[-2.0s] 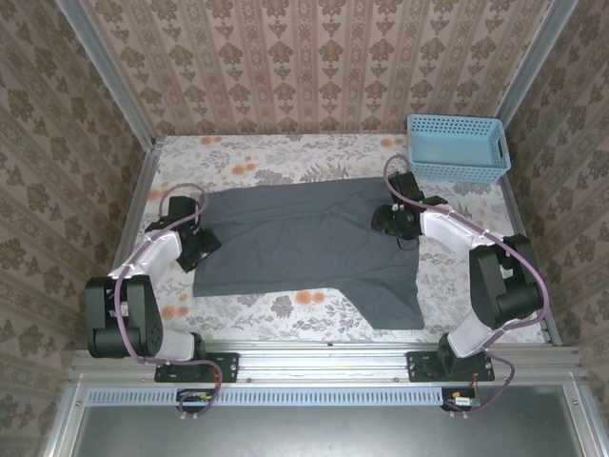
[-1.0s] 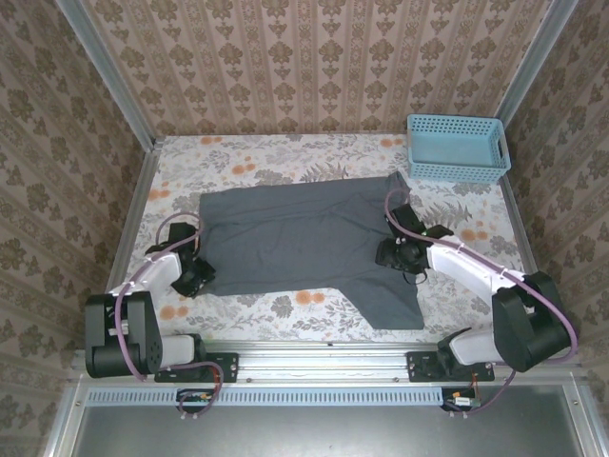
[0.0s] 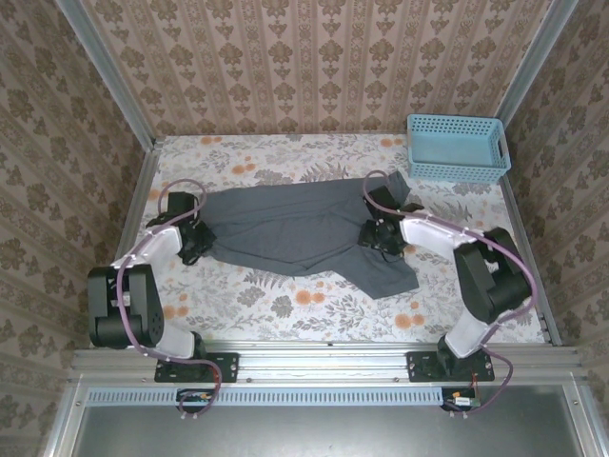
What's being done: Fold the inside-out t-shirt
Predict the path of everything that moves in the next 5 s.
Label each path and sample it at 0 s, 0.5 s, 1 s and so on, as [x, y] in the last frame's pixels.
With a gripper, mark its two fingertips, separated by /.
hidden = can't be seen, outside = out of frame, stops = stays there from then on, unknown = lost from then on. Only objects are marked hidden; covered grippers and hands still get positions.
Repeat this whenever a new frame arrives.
gray t-shirt: [316, 231] [317, 232] [317, 233] [316, 228] [315, 223] [314, 216] [314, 213] [314, 213] [315, 213] stops
robot's left gripper: [205, 247]/[205, 247] [206, 248]/[207, 247] [207, 247]/[207, 247] [206, 273]/[206, 273] [206, 245]/[206, 244] [205, 219]/[206, 219] [190, 222]/[203, 209] [206, 242]/[222, 232] [198, 249]/[208, 241] [191, 231]/[202, 224] [212, 221]/[221, 217]
robot's right gripper: [367, 240]/[384, 245] [400, 272]/[417, 279] [411, 282]/[412, 282] [440, 276]/[441, 277] [421, 228]/[422, 228] [396, 171]/[396, 172] [384, 167]/[401, 170] [363, 216]/[380, 220] [381, 220]/[396, 226] [388, 216]/[404, 222] [387, 214]/[404, 221]

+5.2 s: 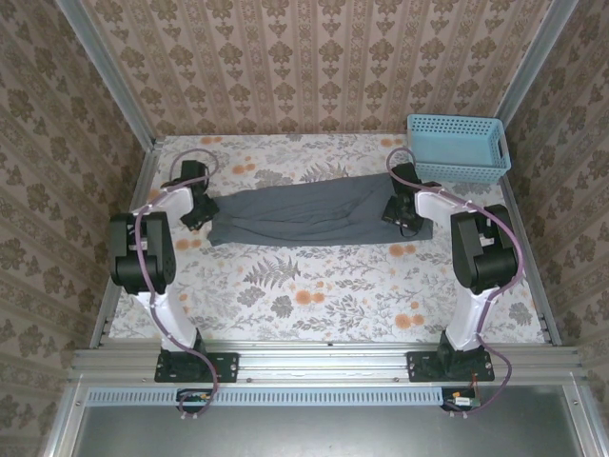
gray t-shirt: [320, 212] [320, 212] [320, 212] [318, 212] [316, 211] [313, 211] [312, 211] [311, 211] [317, 222] [319, 228] [319, 233]
robot's left gripper: [201, 220]/[204, 218] [204, 216]/[217, 208] [215, 225]/[227, 219] [221, 217]/[222, 217] [202, 216]/[203, 215] [194, 220]/[216, 209] [205, 228]/[225, 218] [198, 235]/[219, 222] [197, 251]/[219, 237] [198, 245]/[221, 232] [234, 250]/[253, 245]
robot's right gripper: [392, 217]/[409, 223] [393, 210]/[410, 217] [393, 213]/[412, 220] [393, 213]/[412, 220] [393, 212]/[412, 219] [389, 206]/[416, 214] [384, 206]/[411, 212] [379, 204]/[395, 207] [398, 212]/[400, 212] [396, 202]/[398, 201] [411, 176]/[412, 175]

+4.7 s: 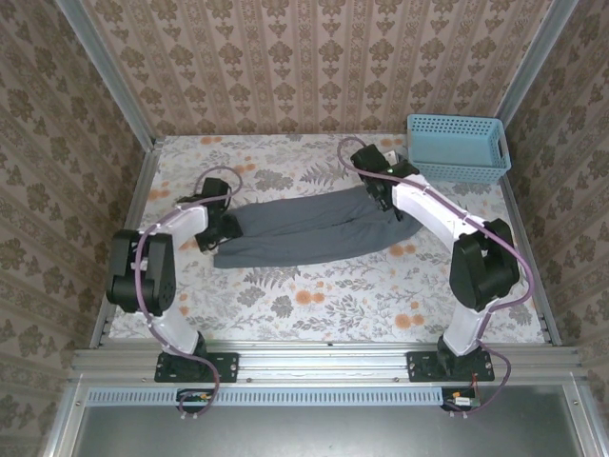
gray t-shirt: [318, 228] [319, 236] [321, 244] [315, 248] [309, 253] [307, 253] [305, 251] [303, 250] [299, 252] stops
robot's left gripper: [211, 244]/[232, 235] [250, 258]/[268, 253] [251, 261]/[264, 255] [254, 263]/[261, 259] [253, 263]/[263, 257] [239, 250]/[261, 242] [295, 234]/[315, 236] [270, 258]/[270, 258] [237, 276]/[258, 270] [252, 240]/[273, 235] [242, 239]/[264, 232]
robot's right gripper: [402, 190]/[403, 190] [412, 172]/[414, 172] [353, 197]/[354, 196] [307, 217]/[308, 217] [283, 231]/[294, 226] [312, 213]/[333, 207] [354, 228]/[375, 227] [349, 226]/[370, 226] [347, 233]/[367, 232] [345, 229]/[365, 227] [345, 228]/[365, 227]

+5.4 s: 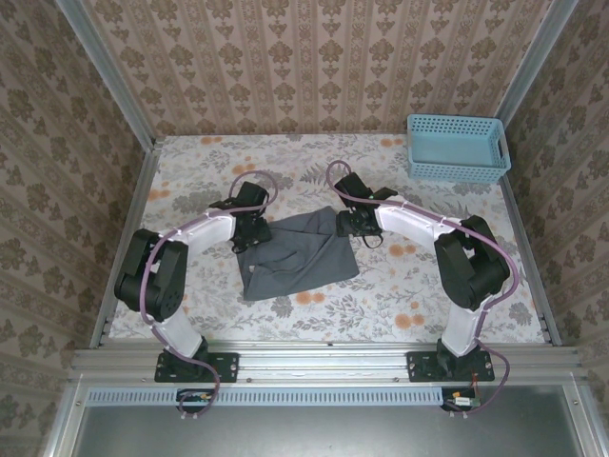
robot's left gripper: [250, 240]/[263, 236] [247, 225]/[248, 224] [225, 235]/[239, 228] [238, 253]/[259, 249] [242, 285]/[243, 285] [221, 287]/[239, 278] [242, 237]/[254, 232] [233, 233]/[243, 229] [249, 209]/[257, 206] [264, 198]/[272, 195] [215, 242]/[233, 232]
robot's right gripper: [345, 228]/[366, 227] [345, 229]/[365, 228] [345, 233]/[365, 232] [342, 229]/[363, 227] [338, 225]/[358, 223] [325, 218]/[345, 214] [325, 218]/[340, 215] [341, 212]/[349, 212] [331, 235]/[345, 232] [318, 273]/[332, 269] [292, 218]/[308, 212]

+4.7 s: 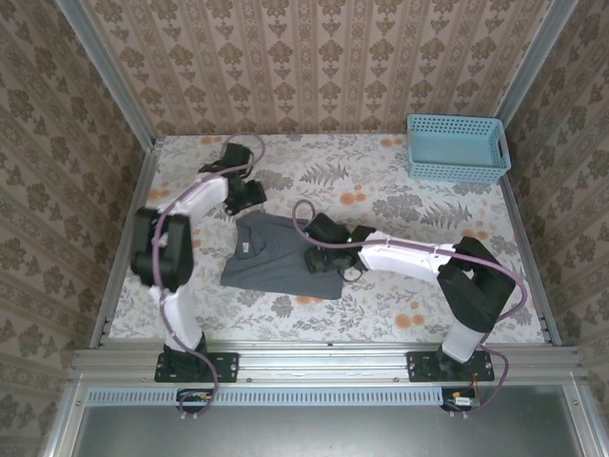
gray t-shirt: [285, 258] [288, 257] [294, 255] [306, 269] [306, 269] [306, 269] [307, 268] [311, 264] stops
robot's left gripper: [245, 205]/[260, 199] [212, 275]/[230, 264] [234, 269]/[241, 264] [264, 212]/[275, 209] [248, 235]/[265, 229] [254, 241]/[268, 235] [258, 243]/[268, 240] [259, 243]/[268, 240] [261, 233]/[275, 229] [263, 240]/[278, 234] [267, 237]/[276, 234]
robot's right gripper: [313, 261]/[328, 256] [276, 215]/[292, 208] [292, 227]/[298, 224] [334, 255]/[343, 255] [333, 216]/[345, 216] [338, 221]/[338, 221] [341, 215]/[341, 215] [339, 202]/[340, 202] [337, 214]/[356, 213] [329, 223]/[348, 223] [333, 224]/[344, 224]

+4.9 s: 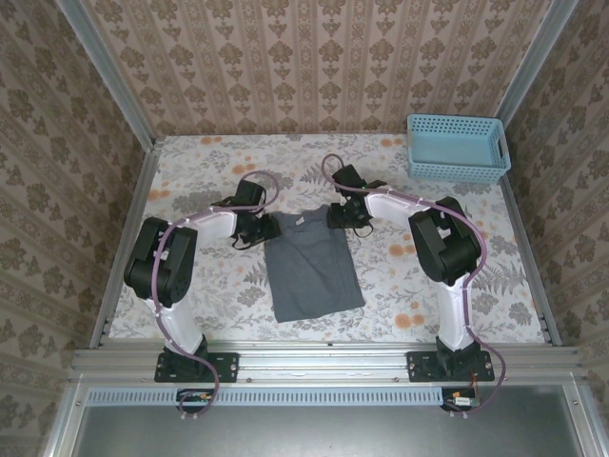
gray t-shirt: [311, 265] [311, 266] [310, 274] [303, 239] [303, 213] [306, 208] [315, 232] [324, 257] [322, 248] [321, 238] [322, 235]
robot's left gripper: [267, 238]/[277, 234] [270, 237]/[274, 235] [269, 238]/[270, 238] [258, 210]/[259, 209] [248, 134]/[249, 134] [276, 235]/[277, 235] [284, 260]/[285, 260] [286, 285]/[287, 285] [280, 248]/[281, 248] [278, 229]/[279, 229] [281, 227]/[285, 226]
robot's right gripper: [332, 224]/[346, 224] [331, 226]/[335, 226] [335, 231]/[336, 231] [336, 198]/[336, 198] [333, 117]/[334, 117] [349, 218]/[350, 218] [361, 246]/[362, 246] [364, 272]/[364, 272] [363, 231]/[363, 231] [356, 215]/[357, 215] [360, 220]/[360, 220]

